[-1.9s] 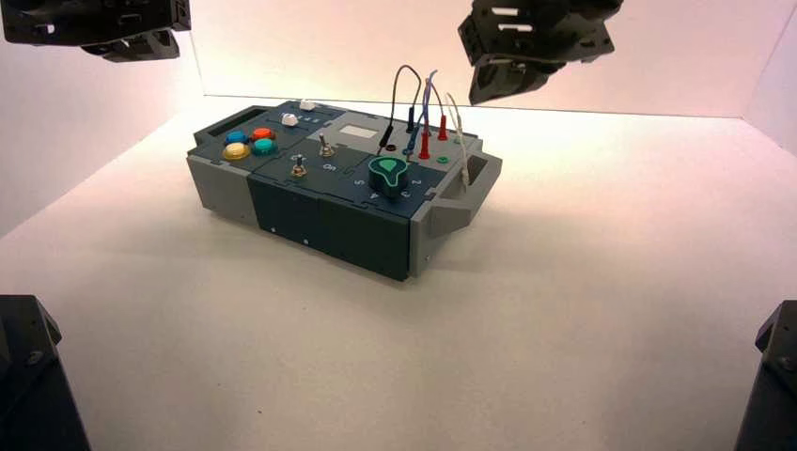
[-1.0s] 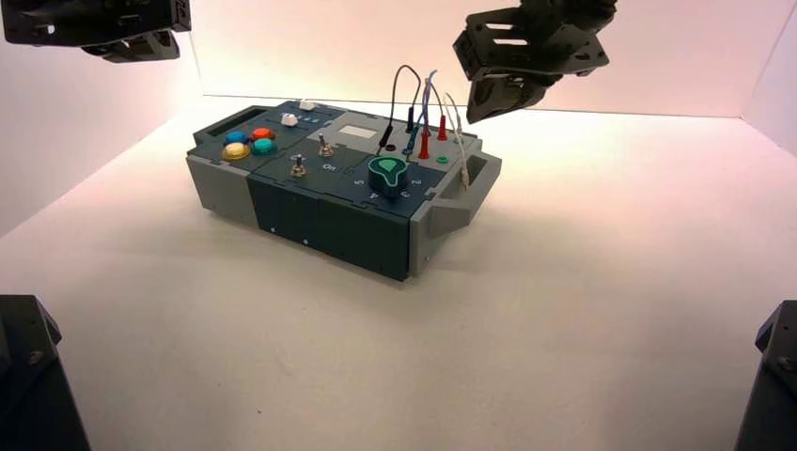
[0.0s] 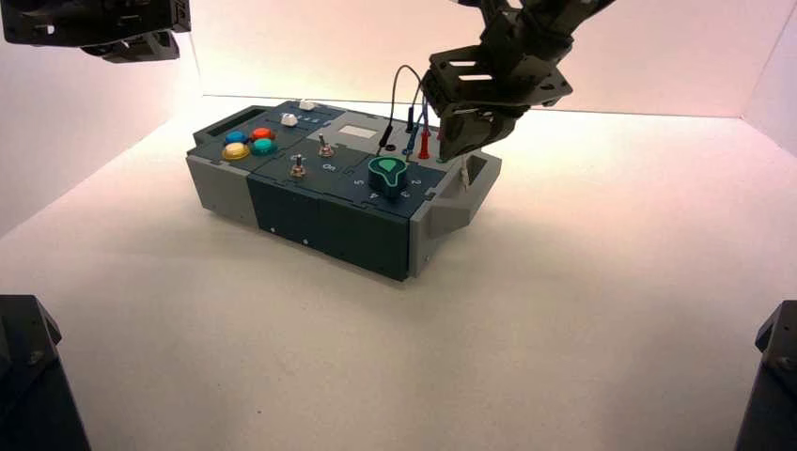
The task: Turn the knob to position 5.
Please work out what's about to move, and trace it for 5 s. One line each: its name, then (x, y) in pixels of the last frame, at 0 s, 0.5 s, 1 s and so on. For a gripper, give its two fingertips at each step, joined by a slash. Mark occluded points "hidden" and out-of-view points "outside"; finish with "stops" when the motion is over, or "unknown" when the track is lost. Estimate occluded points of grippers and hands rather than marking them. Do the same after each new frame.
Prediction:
green and black rotary knob: (389, 177) (387, 177) (386, 177) (382, 176) (377, 175) (372, 174) stops
robot's right gripper: (447, 153)/(447, 153) (417, 164)/(417, 164) (411, 170)/(411, 170) (397, 175)/(398, 175) (378, 180)/(378, 180) (373, 177)/(374, 177) (364, 170)/(365, 169) (358, 173)/(358, 173) (354, 178)/(354, 178) (354, 177)/(354, 177) (349, 171)/(350, 171)

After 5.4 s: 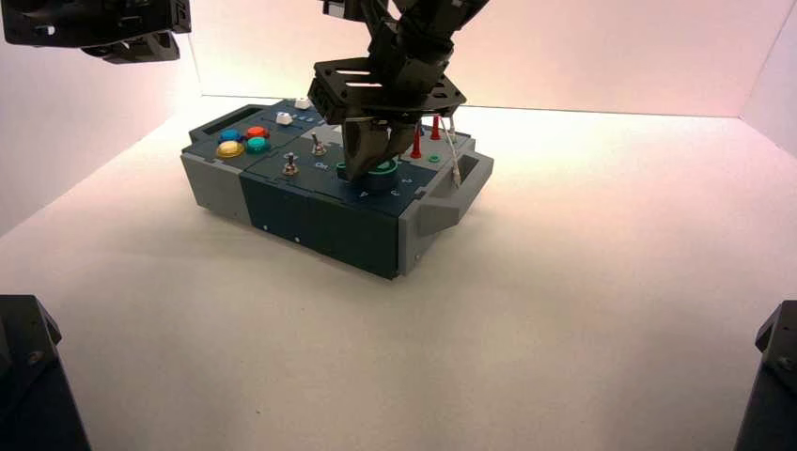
robot's right gripper: (349, 172)/(350, 172) (346, 172)/(346, 172) (345, 170)/(345, 170) (344, 170)/(344, 170) (343, 170)/(344, 170) (343, 172)/(344, 172) (333, 171)/(333, 171) (340, 118)/(341, 118) (435, 83)/(436, 83) (503, 68)/(504, 68) (526, 69)/(527, 69)

